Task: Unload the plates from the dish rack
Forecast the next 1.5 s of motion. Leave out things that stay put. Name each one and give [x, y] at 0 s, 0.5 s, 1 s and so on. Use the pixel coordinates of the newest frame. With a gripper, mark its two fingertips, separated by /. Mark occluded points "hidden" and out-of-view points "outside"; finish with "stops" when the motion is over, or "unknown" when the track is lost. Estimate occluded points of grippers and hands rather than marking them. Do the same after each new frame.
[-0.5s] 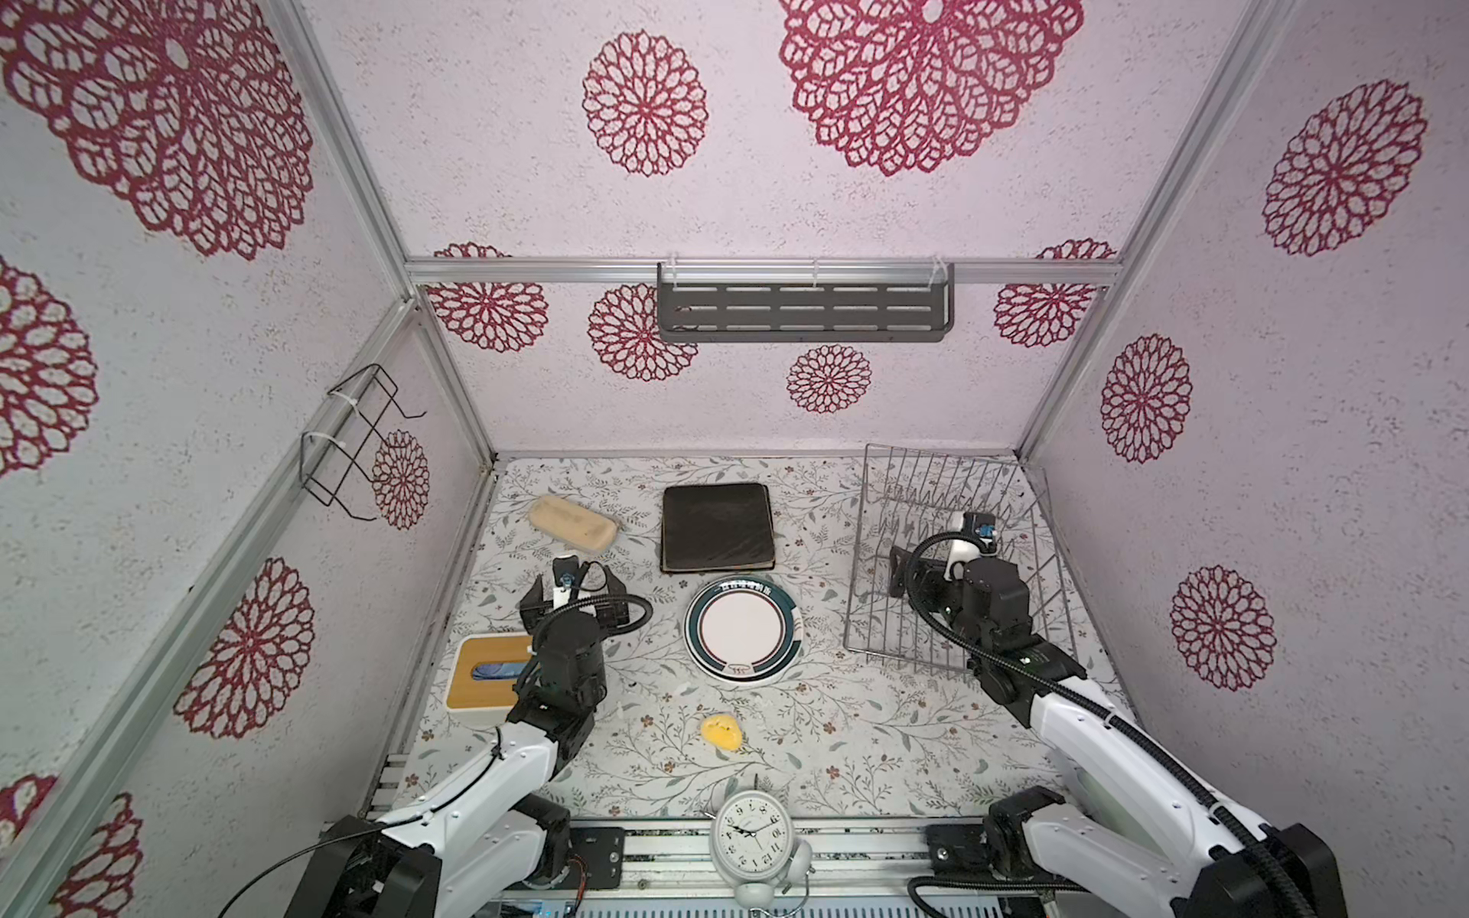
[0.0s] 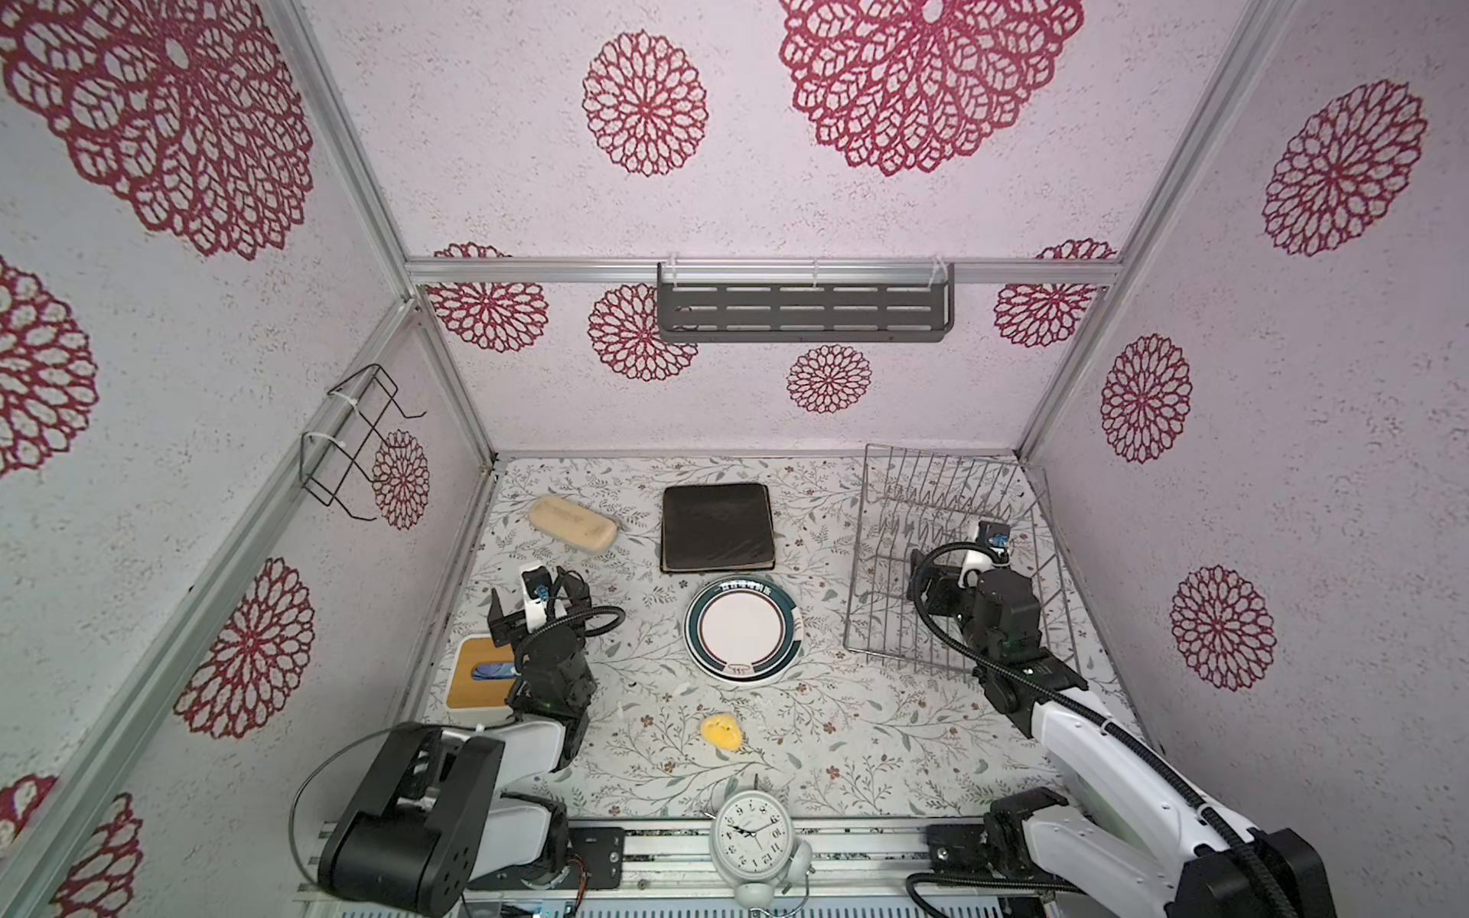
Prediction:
robot's right gripper: [914, 554]/[974, 561] [937, 553]/[999, 562] [945, 577]/[1006, 585] [941, 575]/[1001, 582]

